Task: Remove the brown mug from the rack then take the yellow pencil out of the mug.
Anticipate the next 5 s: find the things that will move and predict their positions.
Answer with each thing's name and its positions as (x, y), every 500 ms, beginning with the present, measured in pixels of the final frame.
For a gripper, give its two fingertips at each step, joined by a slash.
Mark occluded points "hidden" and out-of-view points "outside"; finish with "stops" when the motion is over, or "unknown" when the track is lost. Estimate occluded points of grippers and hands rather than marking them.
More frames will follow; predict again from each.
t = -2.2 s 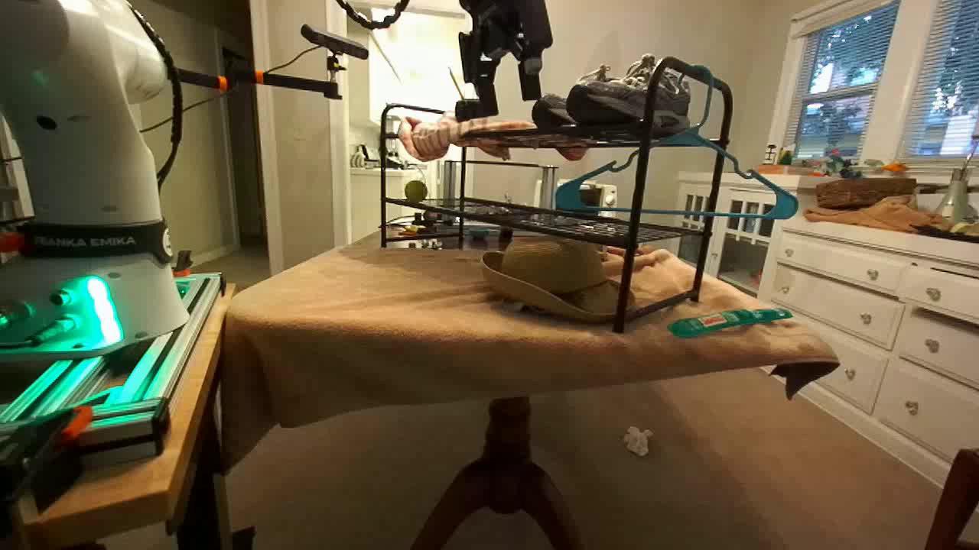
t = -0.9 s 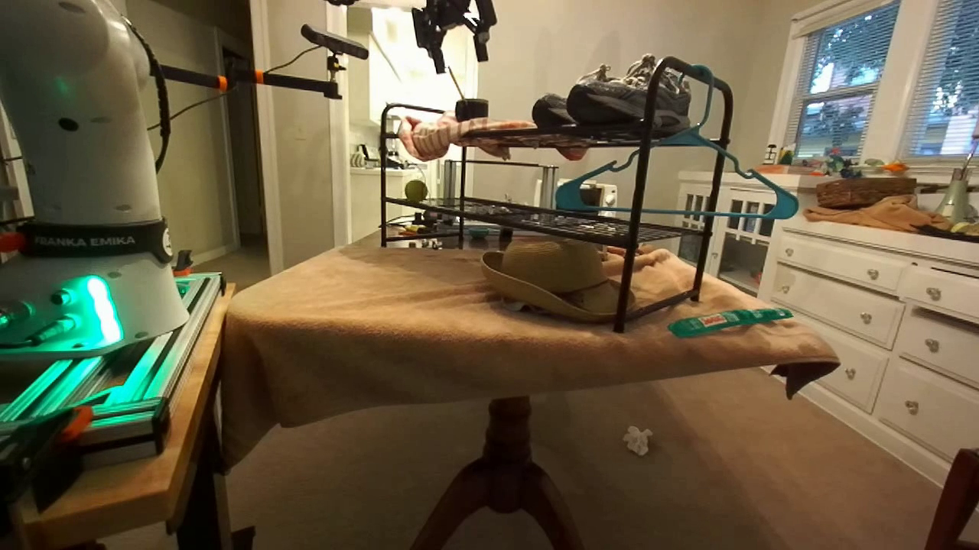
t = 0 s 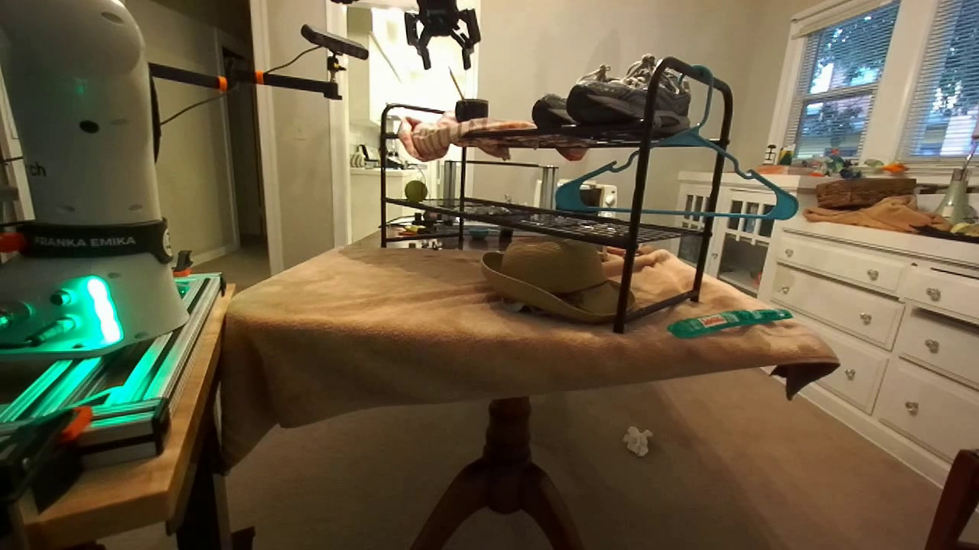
brown mug: (471, 112) (471, 112) (471, 112) (471, 112) (471, 112) (471, 112) (471, 112) (451, 99) (418, 82) (386, 87) (374, 125)
gripper: (467, 70)/(430, 71) (466, 71)/(430, 71) (465, 83)/(430, 85) (471, 94)/(437, 96) (469, 104)/(451, 105) (466, 109)/(456, 109) (468, 111)/(457, 112) (451, 106)/(445, 105) (421, 71)/(414, 69) (385, 71)/(377, 69) (381, 119)/(373, 118)

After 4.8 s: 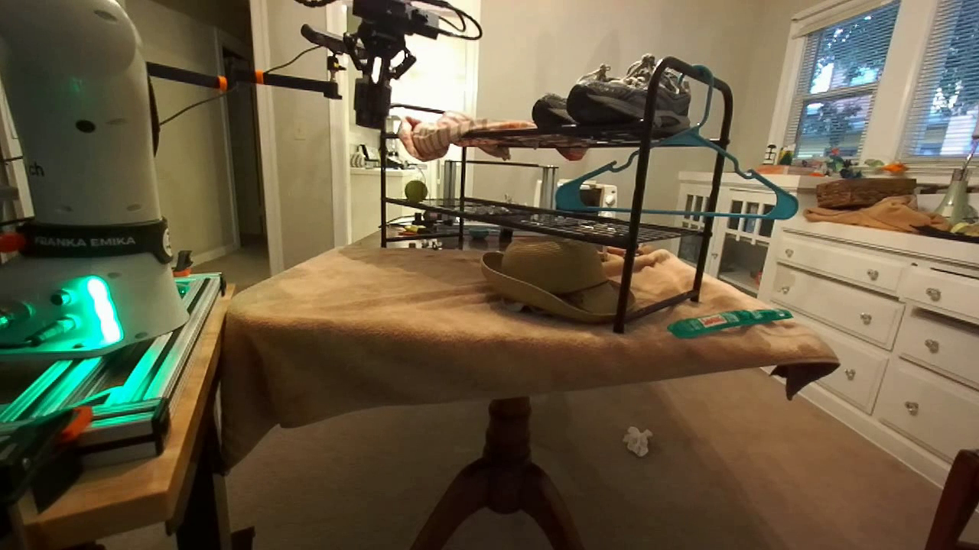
brown mug: (372, 105) (377, 156) (377, 172) (376, 185) (381, 203) (379, 225) (381, 238) (382, 246) stops
gripper: (378, 96)/(370, 94) (381, 150)/(373, 150) (379, 172)/(371, 171) (378, 181)/(370, 181) (381, 197)/(374, 196) (382, 220)/(374, 219) (384, 235)/(376, 234) (386, 244)/(379, 244) (390, 246)/(374, 246) (406, 238)/(368, 239) (421, 215)/(380, 217)

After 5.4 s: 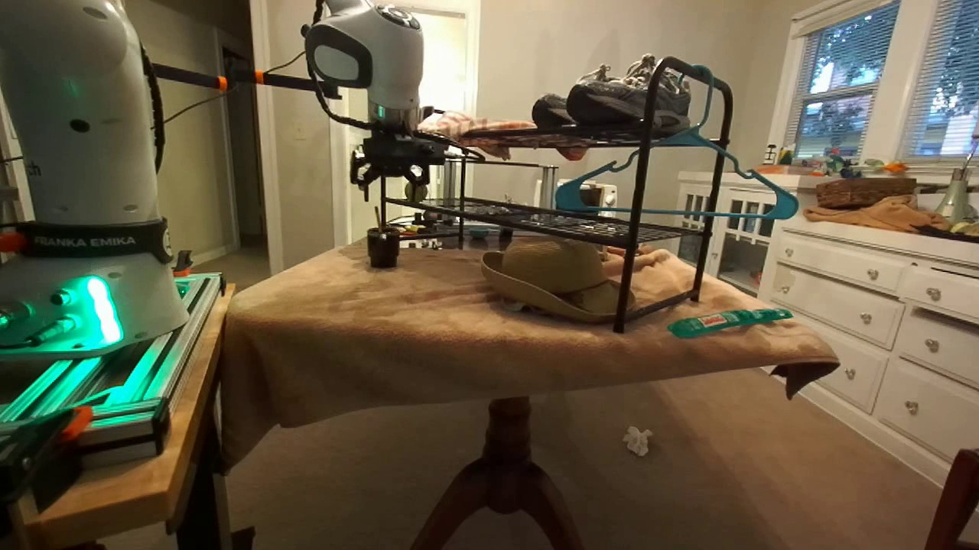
yellow pencil: (379, 232) (379, 232) (379, 232) (379, 232) (379, 232) (378, 232) (376, 227) (386, 211) (402, 189) (409, 181) (416, 215)
gripper: (410, 200)/(368, 201) (401, 194)/(362, 193) (393, 199)/(364, 199) (387, 206)/(359, 204) (378, 210)/(355, 208) (372, 213)/(359, 212) (374, 210)/(370, 210) (386, 197)/(381, 197) (402, 173)/(397, 173) (408, 160)/(403, 160) (412, 191)/(408, 189)

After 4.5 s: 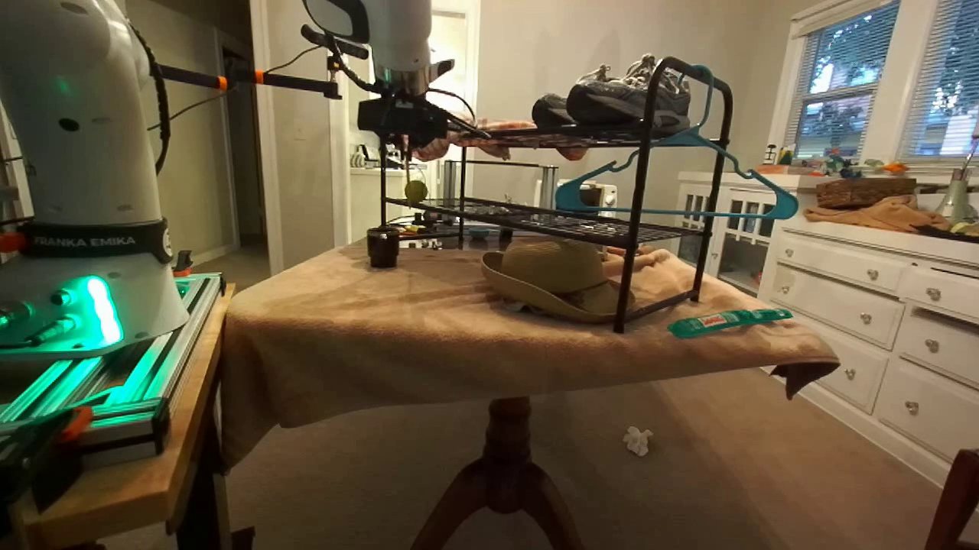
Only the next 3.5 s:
yellow pencil: (408, 179) (416, 213) (414, 239) (412, 258) (410, 266) (408, 274) stops
gripper: (407, 160)/(403, 159) (411, 188)/(408, 187) (410, 224)/(406, 222) (409, 245)/(406, 242) (408, 255)/(405, 251) (417, 273)/(401, 257) (423, 266)/(388, 246) (434, 231)/(396, 219)

